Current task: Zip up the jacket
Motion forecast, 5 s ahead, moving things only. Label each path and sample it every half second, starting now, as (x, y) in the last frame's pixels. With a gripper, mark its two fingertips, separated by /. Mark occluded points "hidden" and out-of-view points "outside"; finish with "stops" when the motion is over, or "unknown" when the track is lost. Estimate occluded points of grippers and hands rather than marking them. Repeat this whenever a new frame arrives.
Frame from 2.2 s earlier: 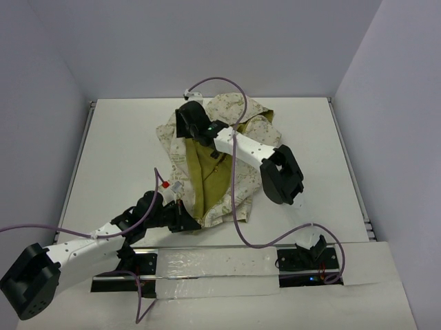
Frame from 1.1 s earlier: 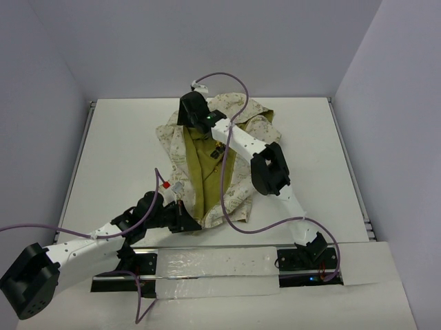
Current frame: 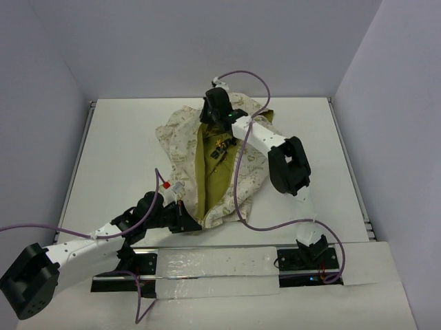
robot's right gripper: (201, 117)/(201, 117) (211, 123)/(211, 123) (212, 122)/(218, 124) (208, 142)/(217, 141) (188, 157)/(196, 155) (205, 166)/(213, 164) (223, 172)/(230, 170) (219, 164)/(227, 162) (211, 202)/(218, 195) (210, 227)/(213, 217) (206, 235)/(208, 223)

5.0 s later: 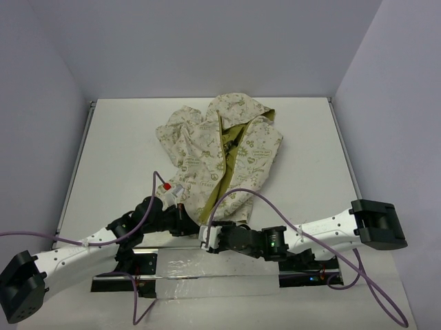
robot's right gripper: (207, 235)/(209, 224) (202, 234)/(203, 224) (202, 233)/(203, 227) (203, 229)/(203, 229) (205, 224)/(205, 224) (205, 224)/(205, 224) (205, 226)/(205, 225) (207, 225)/(207, 222) (208, 232)/(210, 223) stops

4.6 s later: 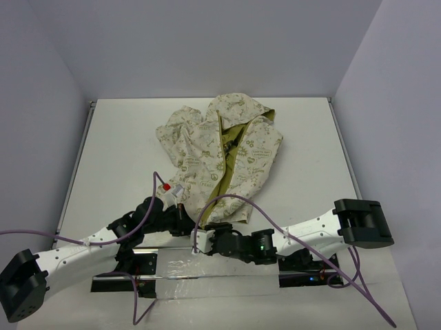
robot's left gripper: (202, 229)/(202, 229) (202, 229)/(202, 229) (202, 229)/(202, 229) (201, 230)/(201, 230) (202, 230)/(202, 230) (202, 228)/(202, 228) (202, 226)/(202, 226) (201, 227)/(201, 227) (202, 230)/(202, 230) (205, 234)/(205, 234) (202, 238)/(202, 238)
robot's right gripper: (207, 232)/(208, 224) (206, 230)/(207, 222) (204, 228)/(206, 220) (204, 226)/(205, 220) (204, 223)/(204, 221) (203, 219)/(203, 219) (202, 211)/(202, 211) (209, 191)/(209, 191) (228, 170)/(228, 170) (242, 132)/(242, 132) (261, 108)/(261, 108)

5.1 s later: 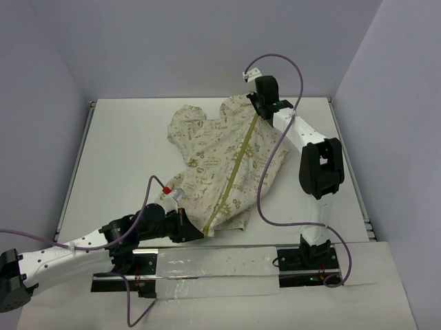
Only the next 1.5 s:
cream patterned jacket with olive zipper: (225, 162) (240, 148) (247, 141) (236, 159)
robot's left gripper: (203, 236)/(203, 236) (199, 208)/(199, 208) (166, 121)/(168, 121) (135, 127)/(160, 121)
robot's right gripper: (263, 104)/(263, 104) (285, 80)/(285, 80) (296, 116)/(316, 118) (291, 129)/(316, 135)

